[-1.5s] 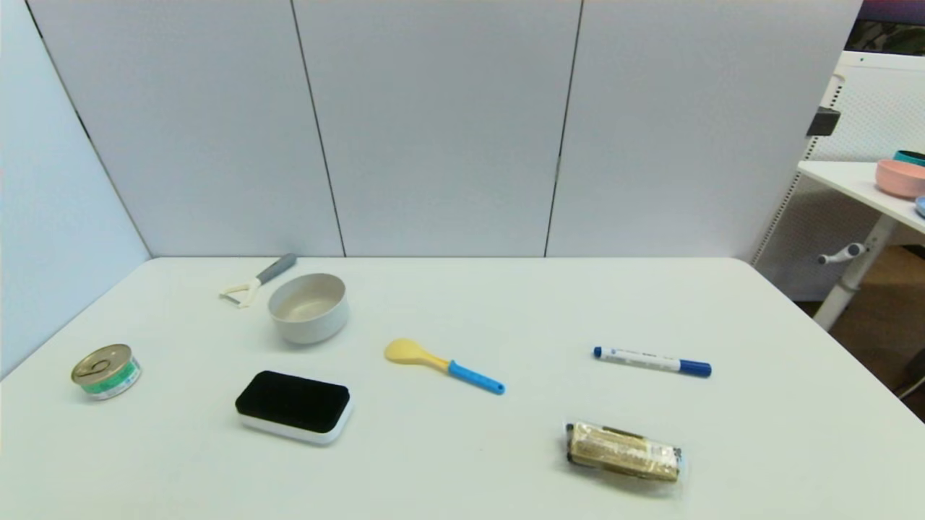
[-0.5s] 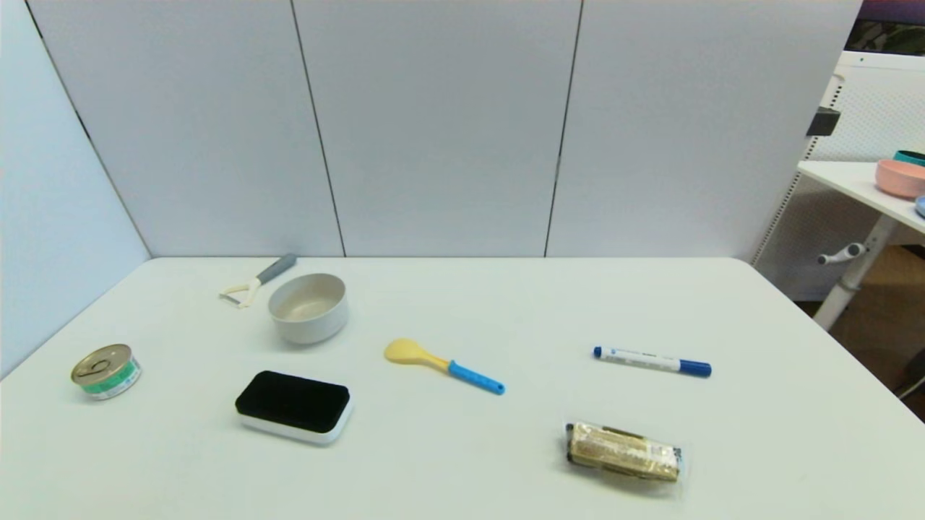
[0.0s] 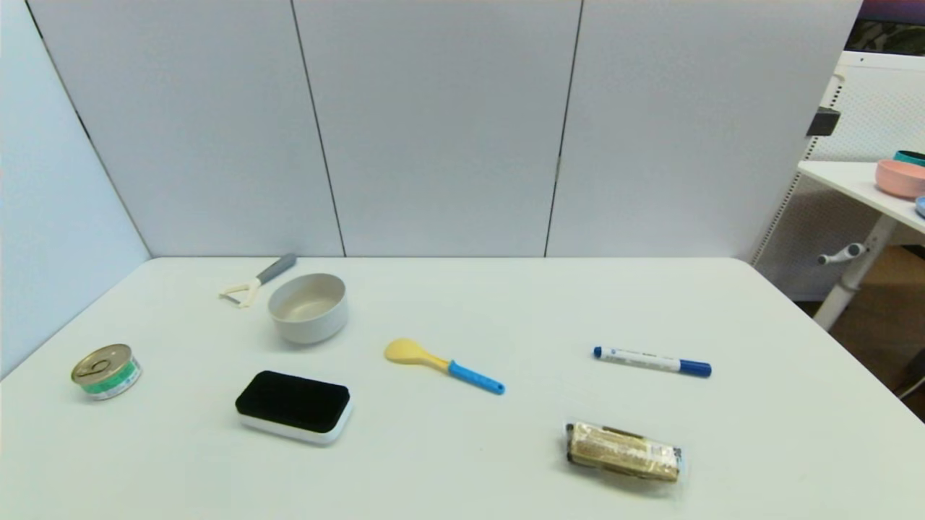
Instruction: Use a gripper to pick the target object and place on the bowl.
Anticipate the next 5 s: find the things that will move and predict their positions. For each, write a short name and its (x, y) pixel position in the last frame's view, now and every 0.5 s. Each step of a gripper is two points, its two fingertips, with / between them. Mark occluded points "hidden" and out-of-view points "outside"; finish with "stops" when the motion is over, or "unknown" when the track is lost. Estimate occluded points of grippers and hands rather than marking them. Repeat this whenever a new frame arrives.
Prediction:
black and white board eraser: (293, 407) (293, 407) (293, 407) (293, 407) (293, 407) (293, 407) (293, 407) (293, 407) (302, 394) stops
robot's left gripper: outside outside/(32, 372) (86, 127)/(181, 139) (214, 230)/(285, 252) (253, 289)/(273, 360) (276, 339)/(223, 430) (301, 350)/(244, 430) (309, 369)/(254, 444) (310, 376)/(261, 450) (311, 367)/(266, 440) (307, 353)/(264, 427)

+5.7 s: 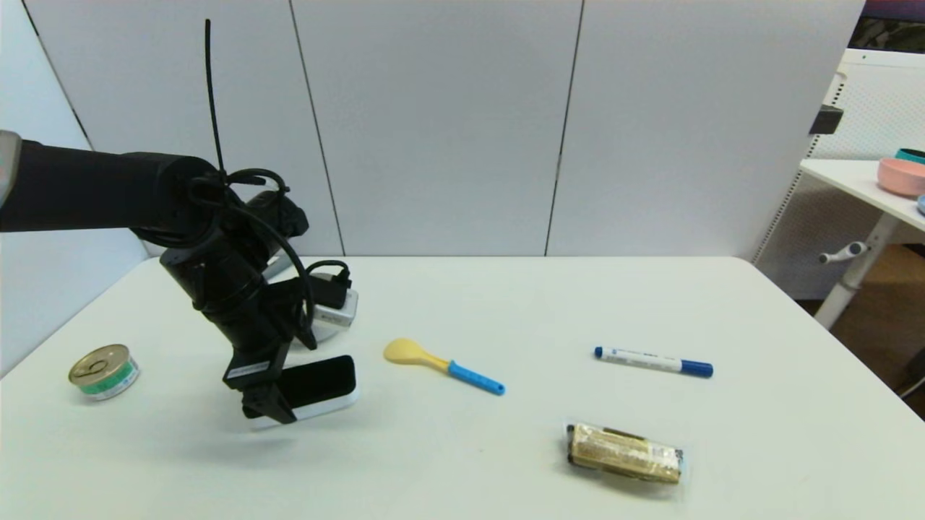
black and white board eraser: (301, 391) (301, 391) (301, 391) (301, 391) (301, 391) (297, 384) (285, 365) (284, 285) (297, 227) (323, 248) (320, 261)
robot's left gripper: (318, 345)/(297, 413) (314, 349)/(298, 416) (324, 359)/(306, 426) (324, 357)/(307, 423) (325, 360)/(309, 424) (325, 373)/(315, 410) (308, 354)/(299, 393) (266, 245)/(265, 285) (315, 201)/(323, 233) (332, 242)/(341, 267) (328, 244)/(338, 267)

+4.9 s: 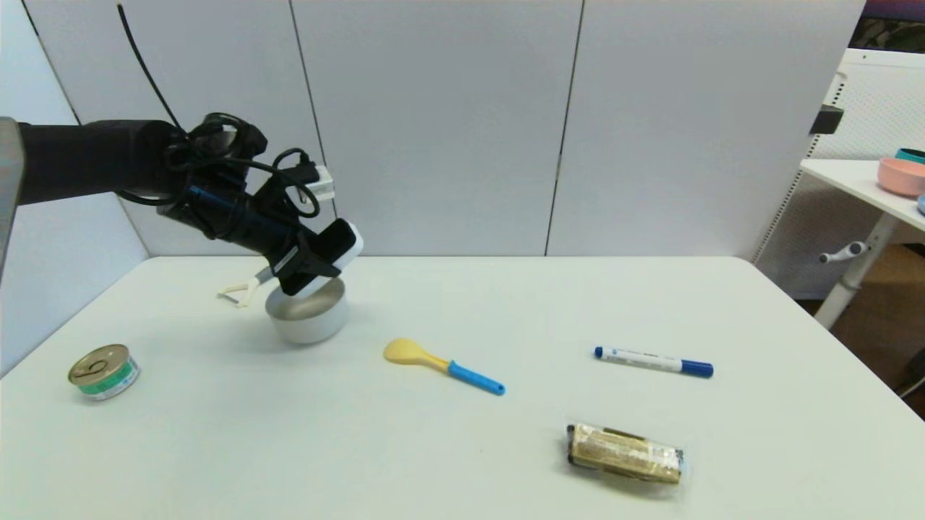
black and white board eraser: (321, 259) (318, 269) (314, 274) (311, 274) (312, 286) stops
robot's left gripper: (328, 245)/(337, 268) (328, 256)/(339, 277) (325, 261)/(335, 282) (319, 254)/(331, 278) (313, 247)/(330, 279) (275, 181)/(301, 225) (42, 13)/(128, 59) outside/(43, 214) outside/(41, 481) outside outside

